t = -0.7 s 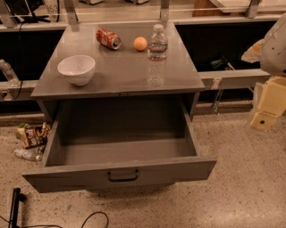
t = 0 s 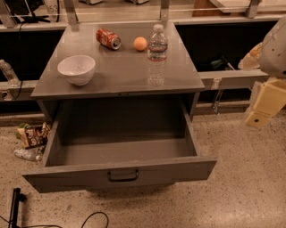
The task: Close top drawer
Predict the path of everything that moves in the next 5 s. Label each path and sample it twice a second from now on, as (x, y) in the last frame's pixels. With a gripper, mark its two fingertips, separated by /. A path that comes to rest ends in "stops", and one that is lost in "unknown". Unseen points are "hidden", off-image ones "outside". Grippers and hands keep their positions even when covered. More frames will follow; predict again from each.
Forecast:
gray top drawer with black handle: (122, 142) (122, 142) (122, 142) (122, 142) (122, 142) (122, 141) (122, 136) (122, 132) (122, 125) (122, 117) (122, 111)
robot gripper with yellow fingers: (239, 67)/(245, 122) (225, 106)/(228, 138) (211, 145)/(211, 153) (201, 151)/(202, 159) (195, 163)/(196, 171) (187, 174)/(188, 180) (183, 168)/(183, 173) (179, 161)/(179, 166) (177, 151)/(177, 157) (175, 141)/(176, 146) (173, 133)/(174, 138)

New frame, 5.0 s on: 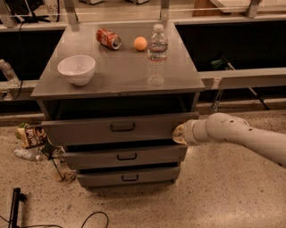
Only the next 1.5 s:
robot gripper with yellow fingers: (173, 133)/(174, 138) (177, 137)/(177, 143) (180, 141)/(181, 147) (182, 144)/(183, 150)

